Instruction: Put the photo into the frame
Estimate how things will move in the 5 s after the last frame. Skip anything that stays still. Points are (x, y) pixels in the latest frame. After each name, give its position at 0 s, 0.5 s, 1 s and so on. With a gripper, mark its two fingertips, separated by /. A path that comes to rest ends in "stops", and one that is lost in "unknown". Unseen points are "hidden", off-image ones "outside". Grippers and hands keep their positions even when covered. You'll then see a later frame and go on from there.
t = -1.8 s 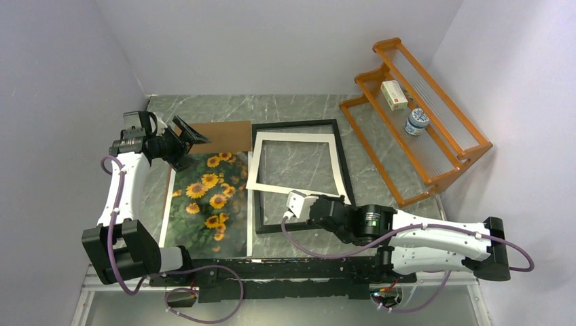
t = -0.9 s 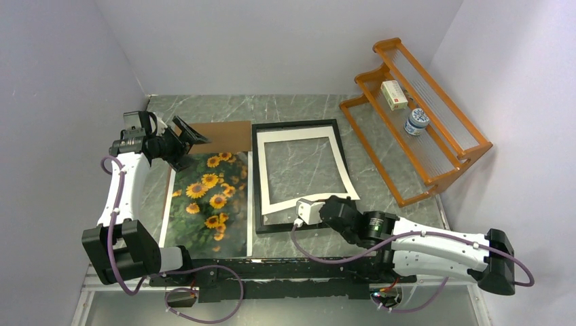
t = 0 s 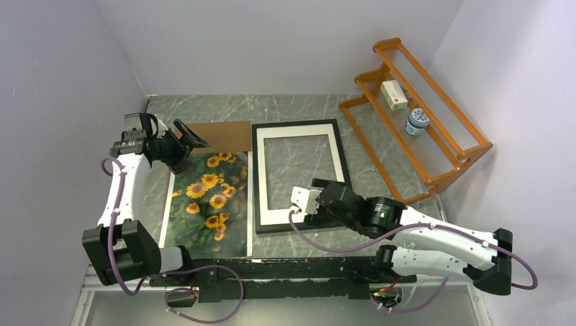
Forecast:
robot's left gripper: (195, 163)/(209, 145) (205, 170)/(220, 153) (234, 194)/(244, 184) (245, 201)/(254, 193) (249, 202)/(258, 196) stops
robot's right gripper: (319, 207)/(324, 185) (290, 192)/(304, 181) (262, 196)/(264, 196) (261, 202)/(263, 202) (264, 208)/(265, 208) (270, 206)/(273, 206) (277, 199)/(282, 198) (319, 211)/(325, 211) (321, 209)/(328, 209) (317, 213)/(323, 213) (315, 211)/(321, 210)

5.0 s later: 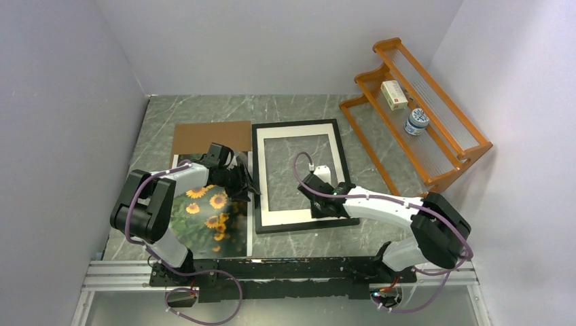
white mat board: (301, 173) (301, 173) (301, 173) (301, 173) (301, 173) (301, 173) (300, 172) (291, 174) stops
black picture frame: (301, 174) (301, 174) (301, 174) (301, 174) (301, 174) (301, 173) (301, 172) (291, 175) stops
sunflower photo: (209, 204) (209, 204) (209, 204) (209, 204) (209, 204) (209, 204) (206, 204) (186, 203) (174, 201) stops
brown backing board: (211, 169) (211, 169) (211, 169) (211, 169) (211, 169) (211, 169) (209, 169) (198, 168) (189, 167) stops
robot's left gripper: (250, 199)/(260, 193) (250, 199)/(260, 193) (250, 199)/(260, 193) (250, 199)/(260, 193) (250, 199)/(260, 193) (254, 195)/(266, 187) (254, 188)/(268, 179) (238, 181)/(254, 174) (216, 181)/(234, 171) (220, 202)/(237, 191) (220, 209)/(237, 198)
robot's right gripper: (315, 211)/(321, 210) (316, 213)/(323, 212) (316, 218)/(323, 217) (315, 216)/(323, 215) (309, 209)/(321, 207) (335, 183)/(356, 187) (336, 201)/(355, 208) (317, 219)/(332, 222) (318, 196)/(337, 198) (290, 202)/(299, 199) (286, 214)/(294, 211)

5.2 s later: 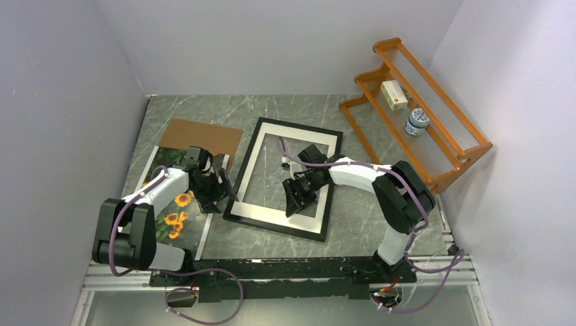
white mat board: (288, 176) (286, 177) (286, 179) (285, 181) (285, 181) (284, 182) (284, 183) stops
black picture frame: (288, 176) (286, 178) (285, 180) (284, 182) (284, 182) (284, 183) (284, 184) stops
robot's right gripper: (287, 215)/(294, 212) (287, 216)/(290, 214) (285, 219)/(288, 218) (285, 219)/(287, 218) (282, 223)/(286, 220) (281, 223)/(288, 219) (281, 225)/(287, 221) (281, 225)/(285, 223) (279, 227)/(284, 225) (282, 225)/(282, 225) (282, 220)/(282, 220)

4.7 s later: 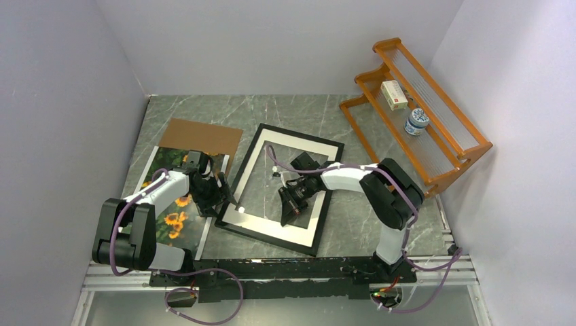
robot's right gripper: (282, 224)/(282, 224) (282, 218)/(282, 218) (282, 222)/(286, 219) (281, 214)/(288, 210) (281, 225)/(286, 222) (280, 226)/(283, 224) (277, 232)/(283, 227) (278, 225)/(283, 221) (278, 238)/(280, 237) (278, 238)/(279, 236) (272, 237)/(274, 236)

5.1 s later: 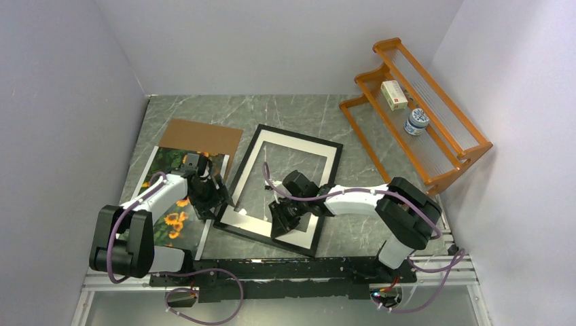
robot's right gripper: (271, 236)/(274, 234) (272, 231)/(274, 229) (274, 226)/(281, 221) (274, 229)/(280, 225) (278, 227)/(286, 223) (279, 230)/(284, 227) (282, 227)/(282, 227) (282, 220)/(282, 220) (283, 220)/(283, 220) (283, 223)/(287, 221) (291, 198)/(300, 195)

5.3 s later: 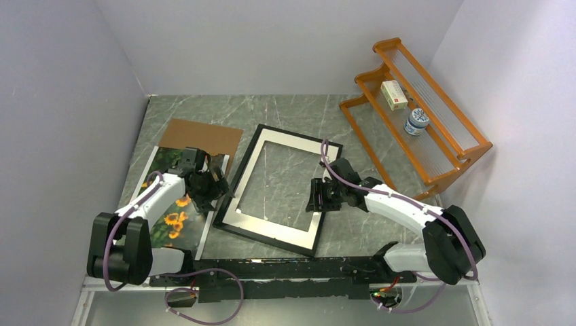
robot's left gripper: (215, 208)/(234, 196) (216, 207)/(235, 195) (216, 207)/(234, 196) (222, 180)/(240, 170) (240, 142)/(253, 137) (255, 132)/(267, 128) stops
robot's right gripper: (307, 209)/(317, 209) (305, 212)/(313, 212) (313, 196)/(324, 197) (334, 180)/(348, 186) (309, 147)/(317, 150) (285, 137)/(291, 139) (283, 137)/(289, 138) (277, 136)/(283, 137) (277, 135)/(283, 136) (283, 133)/(290, 134) (281, 138)/(287, 138)

